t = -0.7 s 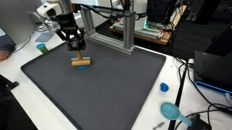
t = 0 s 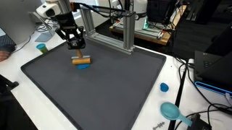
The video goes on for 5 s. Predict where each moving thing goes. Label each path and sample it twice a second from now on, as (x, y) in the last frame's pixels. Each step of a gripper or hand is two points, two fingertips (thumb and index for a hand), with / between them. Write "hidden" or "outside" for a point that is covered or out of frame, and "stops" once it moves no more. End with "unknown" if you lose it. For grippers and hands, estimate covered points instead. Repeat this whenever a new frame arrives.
wooden roller with black mount: (79, 52) (77, 44) (76, 36) (79, 26) (87, 24) (95, 17) (115, 16) (110, 19) (110, 19) (114, 18) (116, 18)
human hand: (7, 56)/(10, 53) (7, 50)/(9, 47) (6, 44)/(9, 41) (6, 41)/(8, 37) stops
gripper: (72, 45)/(80, 45) (74, 42)/(81, 41) (68, 33)/(75, 32) (72, 14)/(80, 13) (79, 16)/(86, 15) (89, 3)/(95, 3) (111, 1)/(117, 2) (105, 6)/(110, 8) (106, 8)/(111, 9) (110, 5)/(116, 7) (112, 7)/(118, 8)

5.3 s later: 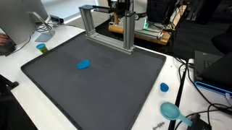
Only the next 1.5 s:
wooden roller with black mount: (117, 18) (109, 18) (107, 52) (106, 53)
gripper: (109, 6)/(118, 7) outside outside outside

